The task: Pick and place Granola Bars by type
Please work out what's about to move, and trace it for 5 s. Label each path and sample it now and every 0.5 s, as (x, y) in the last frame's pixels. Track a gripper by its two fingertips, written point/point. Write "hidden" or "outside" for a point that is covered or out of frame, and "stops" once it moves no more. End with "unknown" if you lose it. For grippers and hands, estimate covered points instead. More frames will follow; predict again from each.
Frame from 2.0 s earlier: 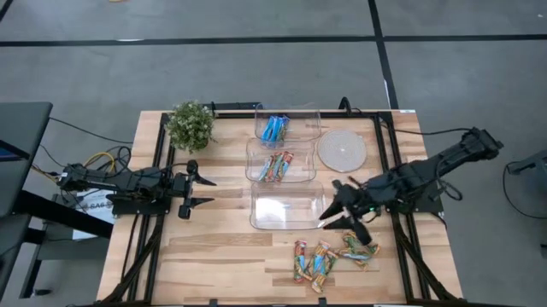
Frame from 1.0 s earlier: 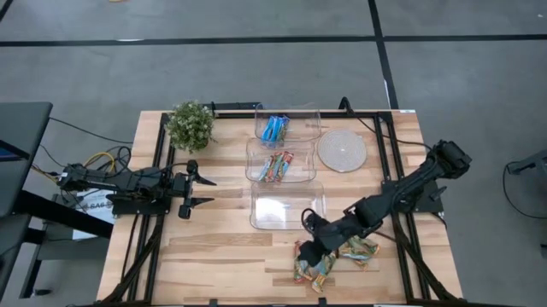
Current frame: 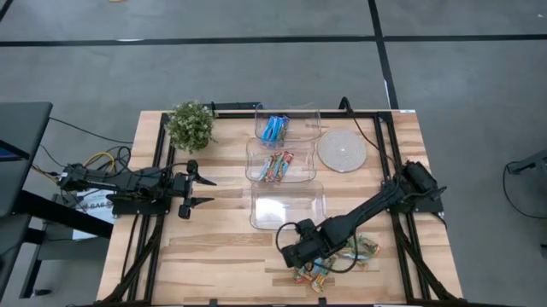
red granola bar: (300, 261) (300, 261) (300, 261) (299, 262) (299, 262) hidden hidden (241, 261) (234, 239) (243, 186) (258, 145)
robot's right gripper: (300, 256)/(306, 254) (292, 261)/(303, 257) (292, 261)/(303, 257) (293, 261)/(301, 258) (295, 262)/(297, 261) (287, 271)/(287, 271) (263, 268)/(263, 268) (236, 260)/(236, 259) (231, 246)/(231, 245) (238, 181)/(238, 180) (261, 131)/(261, 131)

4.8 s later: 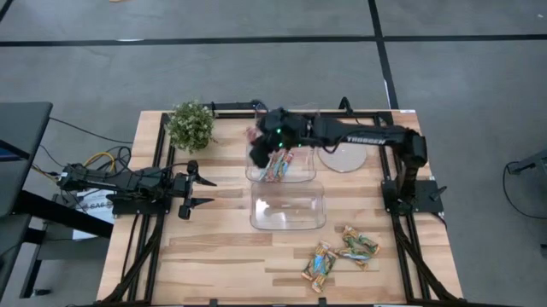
red granola bar: (254, 143) (265, 148) (275, 152) (282, 161) (285, 165) (286, 165) (295, 167) stops
robot's right gripper: (253, 143)/(253, 143) (266, 129)/(266, 129) (279, 142)/(280, 142) (289, 156)/(290, 155) (289, 162)/(289, 162) (289, 165)/(291, 165) (287, 165)/(292, 164) (281, 160)/(285, 159) (283, 178)/(286, 176) (287, 197)/(289, 194) (318, 241)/(319, 236)

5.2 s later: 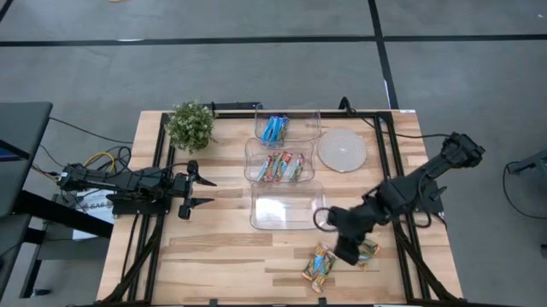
green granola bar with blue tape: (362, 240) (362, 240) (362, 240) (362, 240) (362, 240) (362, 240) hidden hidden hidden hidden (332, 209)
robot's right gripper: (339, 252)/(340, 248) (373, 257)/(375, 252) (372, 238)/(374, 233) (368, 240)/(374, 228) (363, 241)/(369, 230) (362, 247)/(366, 236) (360, 245)/(362, 239) (357, 241)/(358, 238) (351, 236)/(353, 234) (341, 227)/(342, 226) (329, 212)/(330, 211)

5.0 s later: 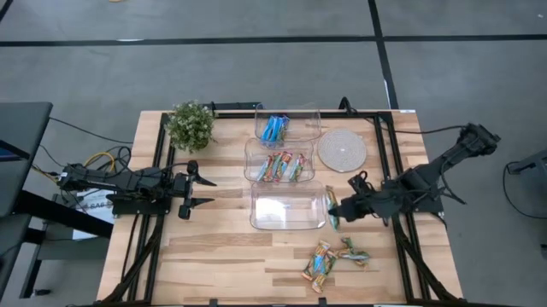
green granola bar with blue tape: (332, 209) (295, 194) (267, 189) (270, 197) (273, 205) (275, 211) stops
robot's right gripper: (329, 212)/(330, 211) (292, 196)/(294, 195) (259, 193)/(261, 193) (262, 205)/(264, 204) (265, 209)/(268, 209) (265, 210)/(267, 209) (300, 200)/(302, 198) (338, 203)/(344, 199) (350, 213)/(357, 204) (365, 249)/(368, 239) (369, 266)/(369, 255)

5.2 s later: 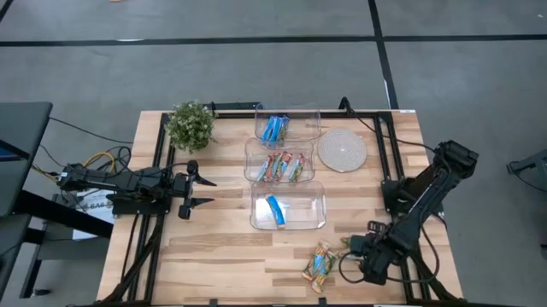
green granola bar with blue tape: (352, 254) (352, 254) (352, 254) (347, 258) (348, 260) (334, 248) (315, 234) (295, 214) (281, 200) (284, 207) (287, 209)
robot's right gripper: (367, 262)/(368, 251) (363, 260)/(363, 249) (357, 257)/(357, 248) (353, 263)/(353, 255) (353, 264)/(353, 262) (342, 265)/(342, 263) (314, 242)/(314, 241) (294, 220)/(295, 220) (275, 203)/(276, 203) (280, 212)/(282, 212) (282, 213)/(284, 213)

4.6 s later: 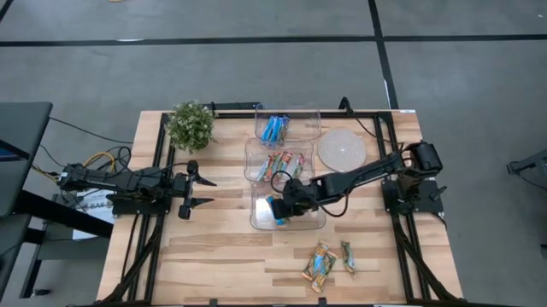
robot's right gripper: (281, 213)/(282, 213) (282, 213)/(285, 213) (281, 214)/(285, 214) (276, 212)/(280, 211) (312, 257)/(314, 256) (364, 275)/(369, 272) (354, 255)/(359, 252) (344, 258)/(355, 252) (341, 257)/(352, 251) (343, 257)/(349, 254) (347, 259)/(348, 258)

